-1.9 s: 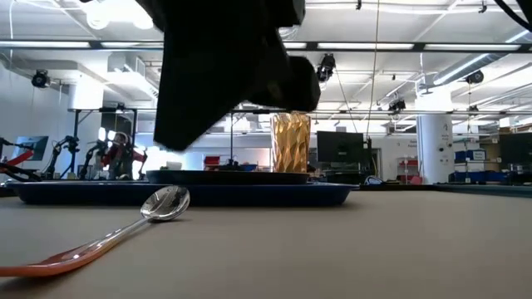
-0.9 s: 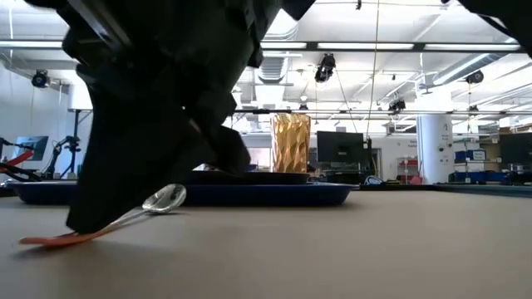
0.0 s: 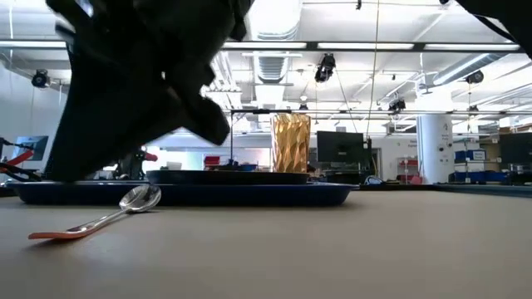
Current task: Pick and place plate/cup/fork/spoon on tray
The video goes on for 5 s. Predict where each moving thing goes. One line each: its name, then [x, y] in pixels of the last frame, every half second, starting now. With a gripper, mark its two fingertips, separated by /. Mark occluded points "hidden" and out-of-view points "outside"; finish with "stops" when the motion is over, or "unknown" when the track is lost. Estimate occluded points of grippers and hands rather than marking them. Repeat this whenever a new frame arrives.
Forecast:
metal spoon with orange handle: [99, 218] [99, 218] [99, 218] [99, 218] [99, 218] [99, 218] [99, 218] [97, 219] [88, 221] [92, 221] [127, 217]
robot's left gripper: outside [138, 15]/[136, 9] [133, 64]/[132, 58] [120, 86]/[121, 77] [92, 120]/[96, 95] [100, 153]/[128, 133] [97, 180]/[128, 162] [110, 202]/[133, 190] [71, 220]/[93, 211] [58, 220]/[82, 212] [102, 215]/[126, 204]
robot's right gripper: [56, 180]/[56, 180] [226, 41]/[226, 41] outside outside outside outside outside outside outside stops

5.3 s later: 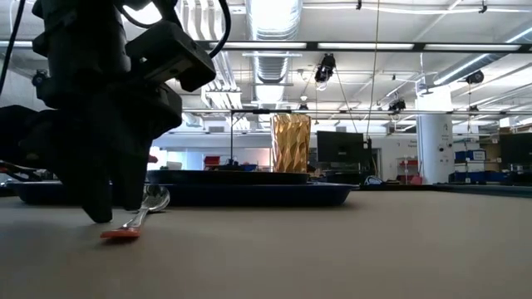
metal spoon with orange handle: [139, 214] [139, 214] [108, 216] [78, 217] [60, 218] [60, 218] [60, 218] [66, 217] [110, 206] [136, 200] [136, 200]
robot's left gripper: [93, 221]/[115, 211] [125, 210]/[148, 199] [123, 216]/[143, 207] [97, 247]/[97, 247] [19, 250]/[19, 250] [22, 247]/[30, 244] [19, 270]/[41, 266] [38, 268]/[39, 268] [136, 191]/[136, 190] [154, 141]/[154, 141] [143, 159]/[144, 158]

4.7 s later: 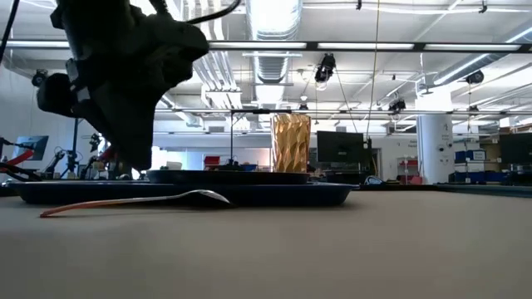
metal spoon with orange handle: [136, 200] [136, 200] [136, 200] [147, 190] [185, 137] [173, 91] hidden hidden hidden hidden hidden
robot's left gripper: [140, 158]/[140, 158] [140, 164]/[148, 161] [129, 191]/[147, 187] [136, 206]/[141, 205] [206, 118]/[206, 118] [148, 94]/[148, 94] [117, 131]/[117, 131] [113, 155]/[113, 155] [112, 188]/[112, 188] [112, 188]/[114, 188] [112, 186]/[123, 185]

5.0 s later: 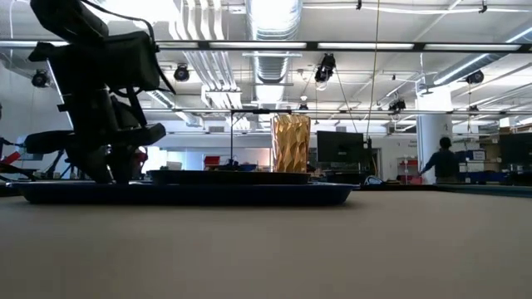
dark blue tray: [185, 194] [185, 194] [185, 194] [185, 194] [185, 194] [185, 194] [185, 194] [185, 194] [185, 194] [187, 194] [208, 196]
black plate: [229, 179] [229, 179] [229, 179] [229, 179] [229, 179] [229, 179] [229, 179] [229, 179] [229, 179] [232, 179] [252, 179]
gold faceted cup: [291, 149] [291, 149] [291, 149] [291, 149] [291, 149] [291, 149] [291, 149] [291, 149] [291, 149] [293, 149] [312, 148]
robot's left gripper: [112, 186]/[123, 185] [113, 166]/[123, 165] [143, 95]/[151, 90] [147, 15]/[150, 7] outside outside outside outside stops
robot's right gripper: outside outside outside outside [130, 42]/[130, 42] [115, 84]/[115, 84] [131, 16]/[131, 16] [287, 100]/[287, 101] [302, 162]/[303, 162] [315, 204]/[315, 204] [342, 225]/[342, 225]

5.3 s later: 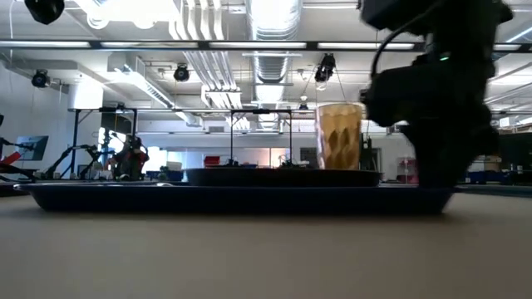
metal spoon with orange handle: [153, 189] [178, 192] [178, 192] [178, 192] [178, 192] [178, 192] [178, 192] [182, 192] [176, 192] [161, 191] [157, 190]
dark blue tray: [239, 199] [293, 204] stops
black plate: [283, 179] [344, 179] stops
gold faceted cup: [339, 145] [378, 140] stops
robot's left gripper: outside outside [106, 12]/[105, 3] [166, 60]/[165, 48] [165, 134]/[169, 126] [153, 181]/[158, 177] [169, 185]/[174, 181] [188, 169]/[194, 163] [194, 170]/[200, 164] [155, 187]/[155, 186] [183, 153]/[183, 153]
robot's right gripper: [396, 230]/[396, 230] [507, 243]/[507, 243] [425, 121]/[425, 121] outside outside stops

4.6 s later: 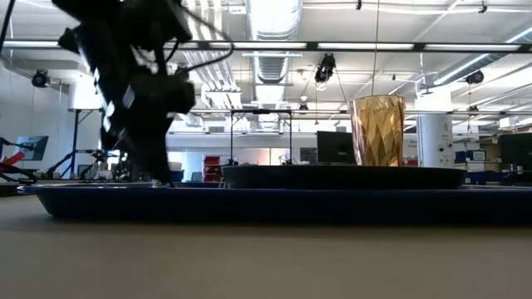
dark blue tray: [292, 204] [292, 204] [292, 204] [290, 204] [281, 205] [274, 206] stops
black plate: [344, 179] [344, 179] [344, 179] [343, 179] [338, 179] [333, 179] stops
robot's left gripper: [162, 177]/[163, 177] [179, 157]/[179, 157] [186, 157]/[186, 157] [176, 191]/[176, 191] [139, 196]/[139, 196] [117, 188]/[117, 188] [159, 164]/[159, 164] [181, 163]/[181, 163] [195, 167]/[195, 167] [200, 181]/[200, 181] [196, 185]/[196, 185]

